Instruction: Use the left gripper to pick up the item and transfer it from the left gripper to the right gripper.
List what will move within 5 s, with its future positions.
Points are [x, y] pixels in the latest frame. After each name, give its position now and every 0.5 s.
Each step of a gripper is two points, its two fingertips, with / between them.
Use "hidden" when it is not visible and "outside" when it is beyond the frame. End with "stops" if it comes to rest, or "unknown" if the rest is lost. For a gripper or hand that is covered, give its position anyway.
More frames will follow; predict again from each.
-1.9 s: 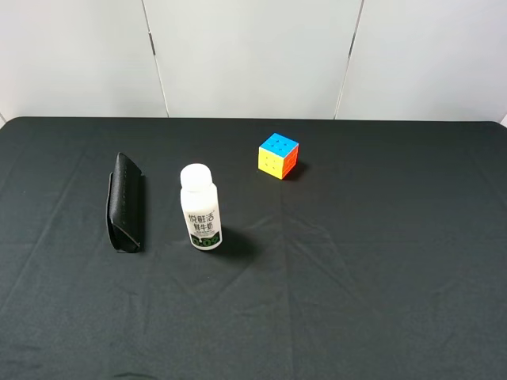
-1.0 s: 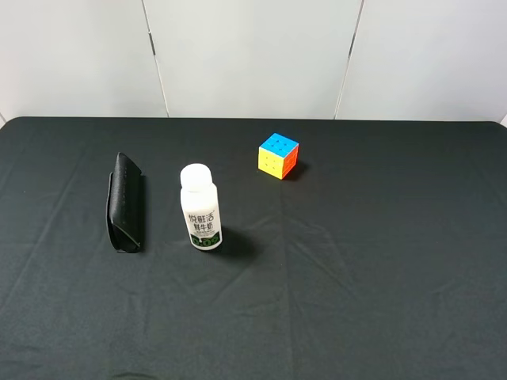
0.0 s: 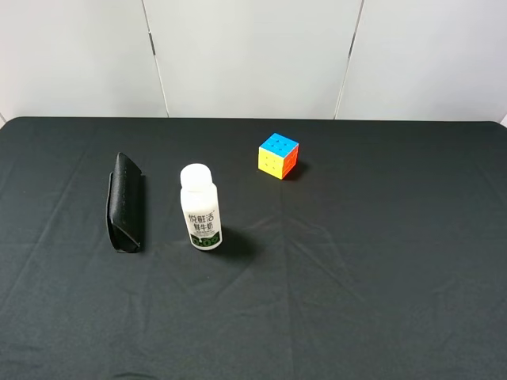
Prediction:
black leather glasses case: [124, 203] [124, 203] [124, 203] [124, 203] [124, 203] [124, 203] [124, 203] [133, 203] [137, 193] [117, 164] [91, 122]
left gripper: outside outside outside outside outside [86, 238]/[155, 227] [101, 242]/[159, 232] [118, 239]/[145, 232] [123, 229]/[142, 223] [100, 206]/[120, 201] [66, 171]/[89, 164]

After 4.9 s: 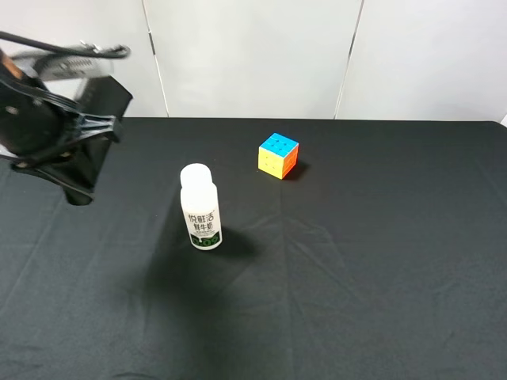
black leather glasses case: [92, 139] [87, 67] [125, 52] [188, 87] [224, 120] [247, 145] [252, 142] [259, 145] [267, 146] [274, 142] [277, 141]
left gripper: [70, 188]/[93, 182] [53, 117]/[78, 108] [88, 104]/[112, 93] [143, 136]/[160, 122] [170, 161]/[180, 142] [186, 179]/[190, 155] [190, 176]/[194, 153] [196, 174]/[200, 151] [203, 172]/[207, 150] [211, 169]/[214, 148] [222, 171]/[224, 143]
right gripper: outside outside outside outside outside [469, 223]/[499, 184] [375, 215]/[418, 163] [321, 201]/[358, 145] [292, 181]/[329, 132] [282, 164]/[310, 129] [292, 150]/[305, 133]

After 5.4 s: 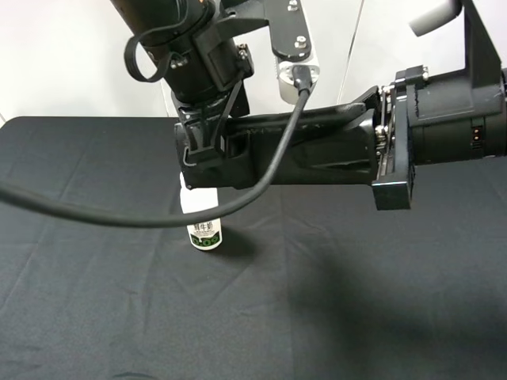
black leather glasses case: [273, 147] [274, 149] [279, 148] [284, 148] [287, 152] [290, 146] [293, 142] [294, 141] [306, 131] [341, 117] [374, 146]
left gripper: [242, 185]/[242, 125] [221, 158]/[229, 95] [147, 102]/[163, 46] [76, 47]/[99, 0] outside outside outside outside outside outside outside
right gripper: [292, 154]/[306, 136] [293, 155]/[306, 138] [297, 154]/[309, 137] [301, 154]/[313, 136] [303, 157]/[314, 139] [306, 152]/[317, 134] [307, 147]/[318, 130] [307, 146]/[318, 130] [318, 138]/[329, 122] [350, 125]/[362, 111] [374, 155]/[385, 141]

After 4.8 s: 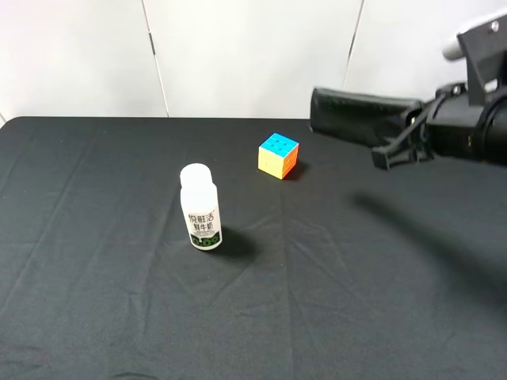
black leather glasses case: [369, 121] [379, 173] [385, 185] [395, 201] [402, 214] stops
right gripper: [374, 129]/[386, 116] [374, 182]/[384, 167] [373, 186]/[384, 171] [366, 186]/[382, 170] [365, 179]/[387, 165] [385, 151]/[417, 149] [406, 123]/[446, 133] outside outside outside outside

